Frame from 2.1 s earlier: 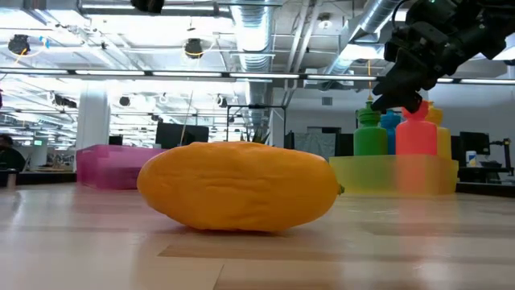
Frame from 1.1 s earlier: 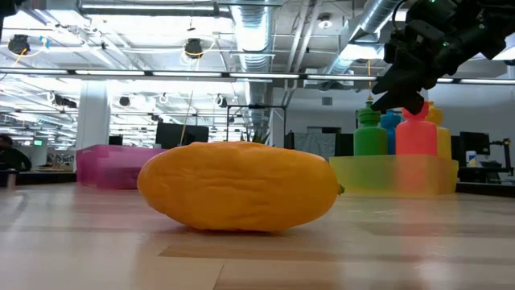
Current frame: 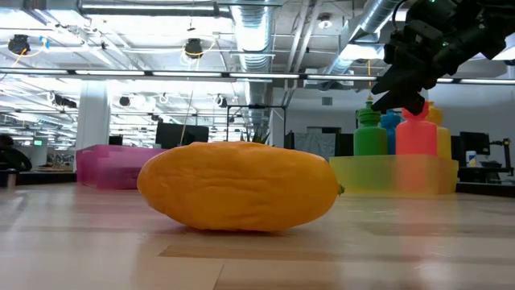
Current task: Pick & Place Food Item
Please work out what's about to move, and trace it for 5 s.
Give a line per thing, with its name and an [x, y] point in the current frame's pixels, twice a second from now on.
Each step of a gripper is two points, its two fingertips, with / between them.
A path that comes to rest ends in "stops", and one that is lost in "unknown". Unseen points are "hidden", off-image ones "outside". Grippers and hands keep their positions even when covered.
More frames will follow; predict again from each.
orange papaya: [239, 186] [239, 186] [239, 186] [239, 186] [239, 186] [241, 187] [273, 157] [294, 90] hidden hidden hidden
robot's left gripper: outside outside outside outside [270, 121]/[237, 74] [253, 169]/[202, 125] [253, 189]/[236, 183] [264, 34]/[263, 6] outside outside outside

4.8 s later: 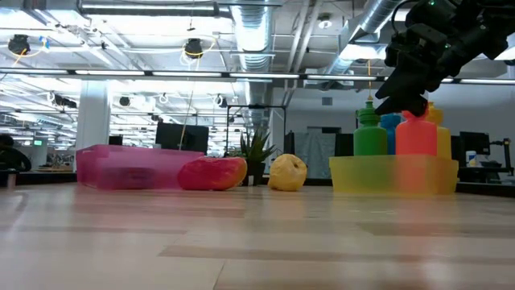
red mango: [212, 173] [212, 173] [212, 173] [212, 173] [212, 173] [212, 173] [212, 173] [204, 173] [210, 162] hidden hidden
robot's left gripper: outside outside outside outside outside [257, 70]/[260, 51] [248, 152]/[253, 152] [229, 176]/[232, 183] [230, 180]/[232, 183] [287, 66]/[296, 44] outside

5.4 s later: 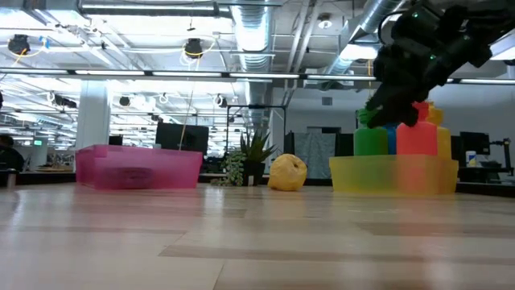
robot's left gripper: outside outside outside outside outside outside outside outside outside [267, 47]/[276, 15] [288, 105]/[305, 94]
robot's right gripper: [365, 109]/[367, 125] outside/[349, 1] outside [413, 2]/[403, 18] [410, 31]/[403, 41] [407, 55]/[403, 63] stops

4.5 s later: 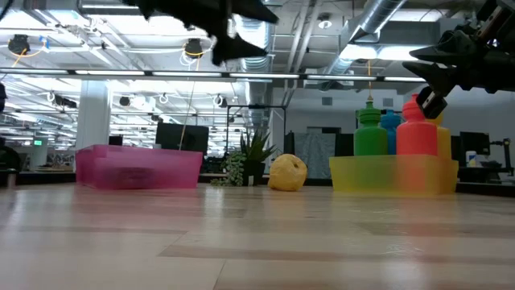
robot's left gripper: [267, 47]/[276, 15] [288, 105]/[305, 94] [289, 157]/[308, 155] [287, 171]/[306, 169] [297, 96]/[311, 73] outside outside outside outside outside outside

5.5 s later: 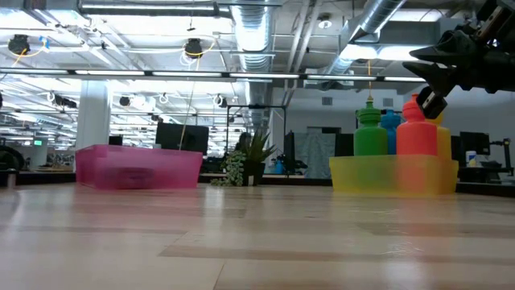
robot's left gripper: outside outside outside outside [138, 30]/[138, 30] [138, 30]/[138, 30] [138, 30]/[138, 30] [138, 30]/[138, 30] [138, 30]/[138, 30] [140, 33]/[140, 32] [142, 37]/[142, 37]
robot's right gripper: [407, 58]/[403, 66] [407, 58]/[403, 66] [407, 58]/[403, 66] [407, 58]/[403, 66] [407, 58]/[403, 66] [409, 44]/[404, 52] outside [434, 24]/[425, 31] [421, 55]/[415, 59] stops

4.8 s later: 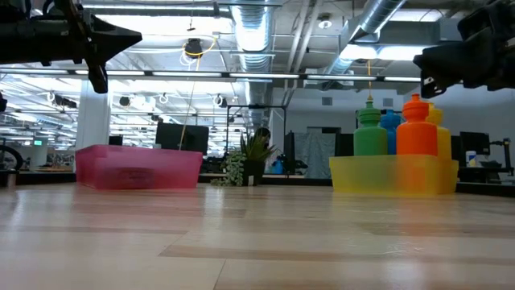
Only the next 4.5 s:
robot's left gripper: [142, 36]/[142, 36] [142, 37]/[142, 37] [136, 39]/[136, 39] [136, 64]/[136, 64] [137, 57]/[137, 57] stops

